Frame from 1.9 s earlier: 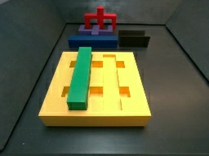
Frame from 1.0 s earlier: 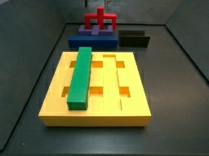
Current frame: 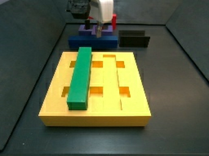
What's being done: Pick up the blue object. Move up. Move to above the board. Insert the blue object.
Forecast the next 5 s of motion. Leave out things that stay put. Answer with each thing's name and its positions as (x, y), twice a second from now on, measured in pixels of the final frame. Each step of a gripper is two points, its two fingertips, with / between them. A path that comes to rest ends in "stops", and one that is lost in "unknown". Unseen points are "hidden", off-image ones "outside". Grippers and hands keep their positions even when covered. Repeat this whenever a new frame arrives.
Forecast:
blue rectangular bar: (93, 42) (93, 42) (93, 42) (93, 42) (93, 42) (94, 42) (94, 41) (93, 40) (93, 32) (92, 17) hidden
robot gripper: (99, 37)/(88, 29) (95, 41)/(90, 32) (89, 46)/(90, 35) (88, 47)/(89, 36) (89, 47)/(90, 36) (90, 45)/(90, 40) (90, 44)/(90, 39) (89, 43)/(89, 38) (89, 34)/(89, 30) (88, 19)/(88, 15) outside

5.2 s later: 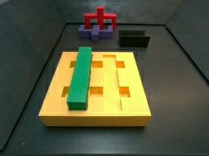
blue rectangular bar: hidden hidden hidden hidden hidden hidden (100, 8) (103, 29) (108, 51) (110, 64) (111, 73)
robot gripper: outside outside outside outside outside outside outside (117, 25)/(92, 25) (120, 48)/(98, 48) (120, 62)/(100, 63) (121, 71)/(101, 71)

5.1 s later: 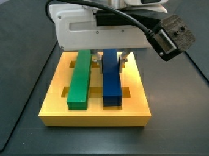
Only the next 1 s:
blue rectangular bar: (111, 74) (111, 76) (111, 78)
robot gripper: (121, 73)/(101, 73) (120, 75)/(101, 75) (120, 78)/(101, 78)

